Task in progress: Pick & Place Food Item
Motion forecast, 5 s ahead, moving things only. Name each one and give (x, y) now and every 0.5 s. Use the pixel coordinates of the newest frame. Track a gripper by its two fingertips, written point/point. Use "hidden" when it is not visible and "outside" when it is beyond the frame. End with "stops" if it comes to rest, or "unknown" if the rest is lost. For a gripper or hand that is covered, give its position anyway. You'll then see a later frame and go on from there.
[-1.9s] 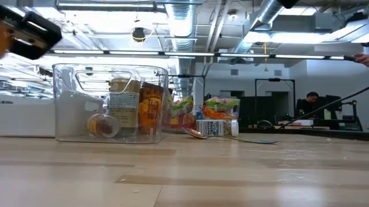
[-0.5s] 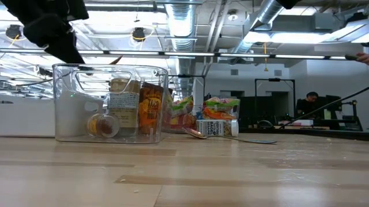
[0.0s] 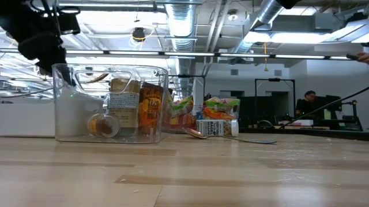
copper spoon: (55, 87) (59, 95) (61, 100) (61, 100) hidden hidden hidden hidden hidden hidden hidden
robot's left gripper: (76, 85)/(76, 85) (67, 95)/(67, 95) (64, 100)/(64, 100) (67, 99)/(67, 99) (76, 92)/(72, 91) outside outside outside stops
robot's right gripper: outside outside outside outside outside outside/(258, 30) (250, 72)/(251, 80) (220, 89)/(230, 96) (211, 121)/(222, 124) (213, 138)/(223, 139) (218, 140)/(224, 140)

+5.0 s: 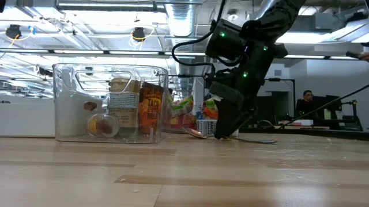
iridescent spoon: (227, 137) (238, 135) (258, 118) (268, 84) (272, 58) (271, 55) (271, 53) (271, 51) (272, 50) (272, 47) (263, 40)
robot's left gripper: outside outside outside outside outside outside/(233, 9) (247, 14)/(245, 27) (238, 33)/(236, 44) (230, 42)/(227, 51) (227, 46)/(224, 54) (222, 41)/(222, 42)
robot's right gripper: (218, 140)/(224, 140) (225, 142)/(226, 142) (246, 120)/(246, 120) (274, 89)/(274, 89) (260, 59)/(260, 59) (260, 56)/(260, 56) (257, 52)/(257, 52) (255, 49)/(255, 49) (257, 49)/(257, 49) (258, 49)/(258, 49) (252, 38)/(250, 42)

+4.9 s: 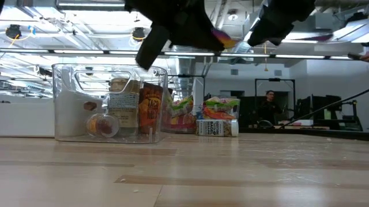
iridescent spoon: (268, 38) (244, 48) (165, 31) (119, 37) (88, 63) (63, 77) (51, 87) (39, 98) (32, 105) stops
robot's left gripper: (221, 46)/(221, 46) (203, 51)/(203, 52) (136, 34)/(136, 34) (94, 38)/(94, 38) (64, 62)/(64, 62) (32, 65)/(31, 65) (10, 69)/(10, 69) (16, 70)/(13, 70) (31, 67)/(27, 66) (41, 101)/(40, 103) (42, 107)/(41, 110)
robot's right gripper: (253, 42)/(252, 44) (253, 28)/(247, 40) outside/(290, 4) outside outside outside stops

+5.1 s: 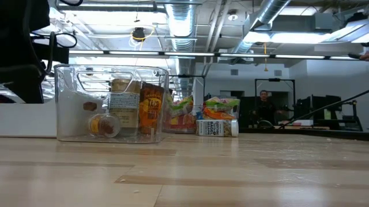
robot's left gripper: (43, 108)/(42, 110) (57, 101)/(57, 103) (76, 80)/(77, 82) (117, 29)/(114, 28) outside outside outside outside outside outside outside
robot's right gripper: outside outside outside outside (279, 9)/(280, 20) (243, 58)/(249, 63) (238, 80)/(243, 88) (230, 107)/(235, 107) (226, 126)/(232, 125) (226, 136)/(232, 134) (225, 132)/(231, 130)

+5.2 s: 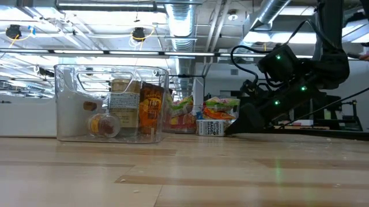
bagel seasoning jar: (217, 128) (216, 128) (218, 122) (234, 90) (268, 53) (321, 73) (359, 94) (368, 108) stops
robot's right gripper: (225, 132)/(231, 130) (225, 132)/(230, 131) (225, 132)/(229, 132) (248, 91)/(248, 98) (278, 32)/(276, 45) (332, 48)/(325, 59) outside outside outside/(336, 80) outside/(332, 11) outside

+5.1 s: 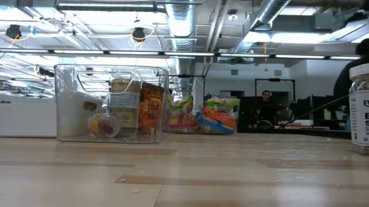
bagel seasoning jar: (368, 109) (368, 109) (368, 109) (368, 109) (368, 109) (360, 107) (309, 77) (228, 41) (175, 54) (156, 89) (151, 105)
robot's left gripper: outside outside outside outside outside outside outside (110, 5)/outside (109, 9)/(106, 6) stops
robot's right gripper: outside outside/(363, 68) outside/(357, 85) outside/(362, 87) outside/(364, 85) outside/(362, 81) (323, 42)/(313, 57) (234, 0)/(233, 15) (177, 21)/(179, 32) (163, 63)/(166, 71) (159, 80)/(162, 85)

